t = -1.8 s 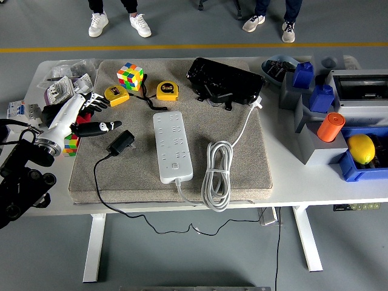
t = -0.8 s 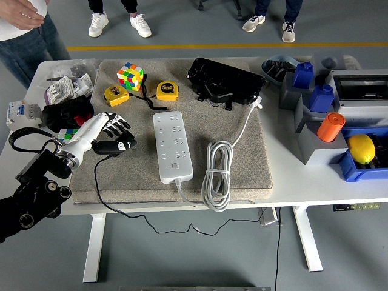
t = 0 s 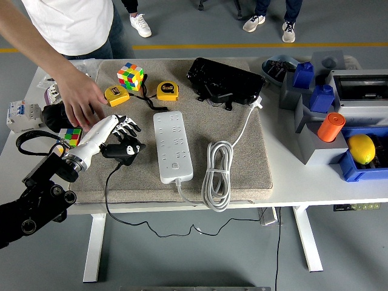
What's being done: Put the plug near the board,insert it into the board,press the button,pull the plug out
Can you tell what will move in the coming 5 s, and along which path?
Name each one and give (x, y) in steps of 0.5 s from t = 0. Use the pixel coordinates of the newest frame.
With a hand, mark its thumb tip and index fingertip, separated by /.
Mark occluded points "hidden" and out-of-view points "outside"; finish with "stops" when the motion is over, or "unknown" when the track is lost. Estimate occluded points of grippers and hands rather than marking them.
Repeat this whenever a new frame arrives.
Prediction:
black power adapter plug: (129, 150) (126, 151) (127, 151) (127, 151) (127, 151) (127, 151) (127, 151) (128, 152) (130, 151) (133, 147) (146, 138)
black and white robot hand: (145, 146)/(140, 130) (145, 140)/(140, 124) (137, 146)/(129, 124) (140, 148)/(125, 127) (143, 152)/(125, 132) (143, 156)/(126, 138) (141, 158)/(124, 139) (141, 159)/(125, 140) (142, 156)/(128, 139) (145, 152)/(133, 133) (155, 145)/(147, 123)
human hand: (107, 102)/(104, 118) (144, 98)/(147, 113) (149, 102)/(161, 117) stops

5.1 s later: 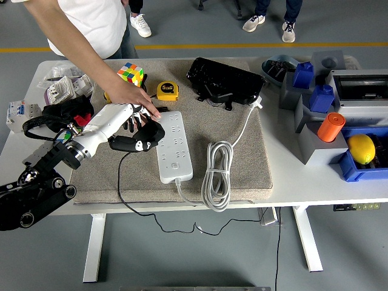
black power adapter plug: (149, 136) (165, 133) (166, 135) (163, 136) (156, 138) (152, 139) (152, 139) stops
black and white robot hand: (158, 144)/(150, 121) (172, 144)/(171, 119) (173, 145)/(172, 121) (170, 146)/(170, 123) (162, 148)/(162, 125) (159, 149)/(158, 127) (158, 149)/(158, 127) (158, 150)/(158, 127) (158, 150)/(159, 128) (157, 151)/(158, 129) (154, 151)/(157, 129)

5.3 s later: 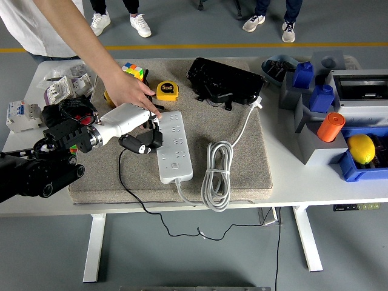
black power adapter plug: (149, 141) (148, 141) (148, 141) (148, 141) (148, 141) (148, 141) (148, 141) (149, 140) (150, 140) (154, 140) (157, 140)
black and white robot hand: (151, 150)/(156, 129) (150, 151)/(157, 129) (151, 150)/(161, 126) (165, 145)/(167, 114) (153, 121)/(153, 99) (143, 124)/(139, 106) (151, 141)/(146, 124) (157, 145)/(152, 129) (162, 145)/(155, 129) (170, 147)/(164, 131) (179, 148)/(175, 134)
human hand: (154, 93)/(161, 118) (154, 93)/(161, 118) (152, 95)/(162, 117) (151, 97)/(162, 117) (150, 97)/(161, 117) (152, 98)/(162, 117) (161, 102)/(169, 115) (164, 103)/(172, 115) (166, 102)/(172, 115) (165, 101)/(175, 116) (164, 100)/(178, 117)

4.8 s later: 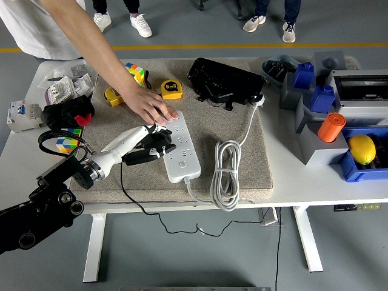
black and white robot hand: (175, 146)/(172, 132) (184, 150)/(181, 137) (185, 143)/(184, 129) (180, 138)/(178, 121) (169, 145)/(173, 122) (162, 167)/(174, 136) (166, 178)/(179, 152) (167, 182)/(181, 158) (171, 184)/(185, 161) (170, 186)/(184, 163) (169, 186)/(184, 165)

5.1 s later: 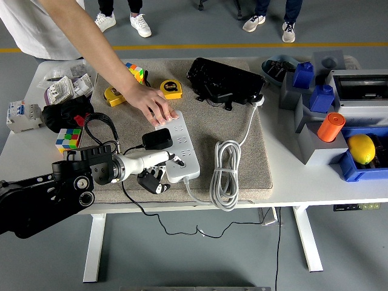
black and white robot hand: (169, 186)/(184, 165) (170, 187)/(185, 165) (170, 182)/(185, 160) (174, 162)/(186, 138) (180, 138)/(183, 110) (171, 120)/(173, 98) (159, 110)/(164, 93) (152, 105)/(156, 87) (151, 105)/(154, 86) (155, 105)/(159, 87) (183, 150)/(185, 122)

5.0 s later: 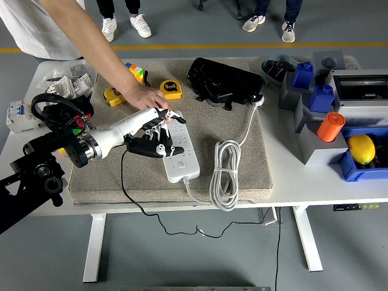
black and white robot hand: (183, 150)/(185, 122) (168, 176)/(181, 152) (170, 184)/(183, 163) (171, 186)/(185, 165) (170, 185)/(184, 165) (173, 183)/(185, 162) (181, 157)/(191, 131) (186, 136)/(188, 107) (184, 138)/(180, 102) (180, 142)/(174, 109) (179, 145)/(171, 115)
human hand: (166, 99)/(178, 117) (166, 99)/(178, 117) (166, 99)/(178, 117) (166, 99)/(178, 117) (166, 99)/(178, 117) (166, 99)/(178, 117) (166, 99)/(178, 117) (164, 98)/(175, 116) (133, 66)/(143, 83) (78, 55)/(86, 67) (44, 63)/(49, 72)

